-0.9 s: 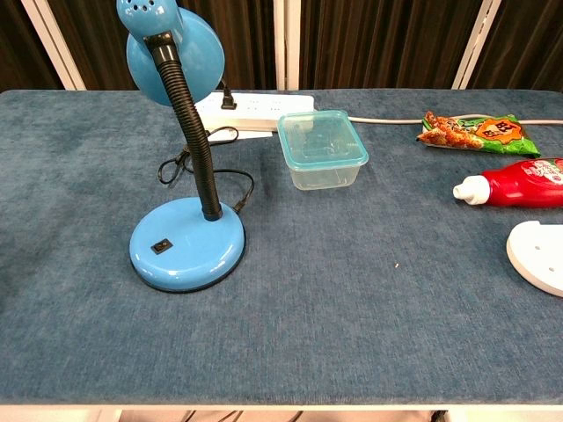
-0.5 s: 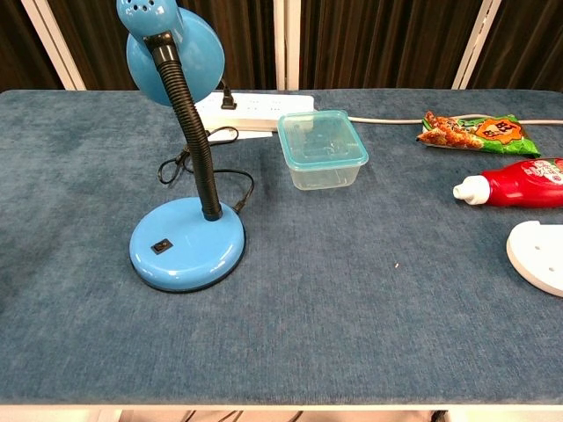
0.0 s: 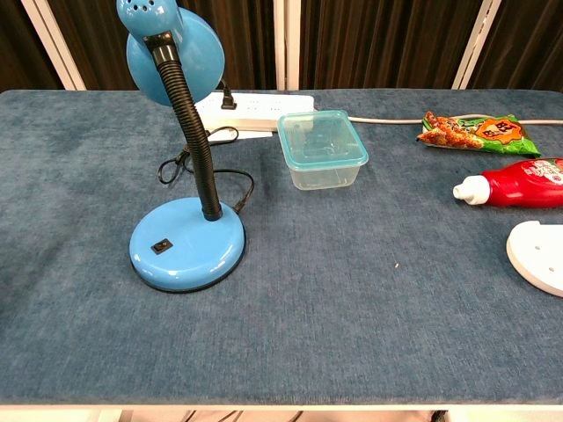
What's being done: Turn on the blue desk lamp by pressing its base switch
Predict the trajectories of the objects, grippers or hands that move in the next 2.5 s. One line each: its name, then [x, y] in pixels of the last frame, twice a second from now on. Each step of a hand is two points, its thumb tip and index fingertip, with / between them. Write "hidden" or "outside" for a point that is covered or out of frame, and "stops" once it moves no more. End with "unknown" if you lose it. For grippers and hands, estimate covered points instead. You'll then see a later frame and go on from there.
five-fingered robot hand: outside outside [68, 308]/[138, 228] [86, 316]/[152, 240] [90, 322]/[157, 247] [86, 320]/[151, 251]

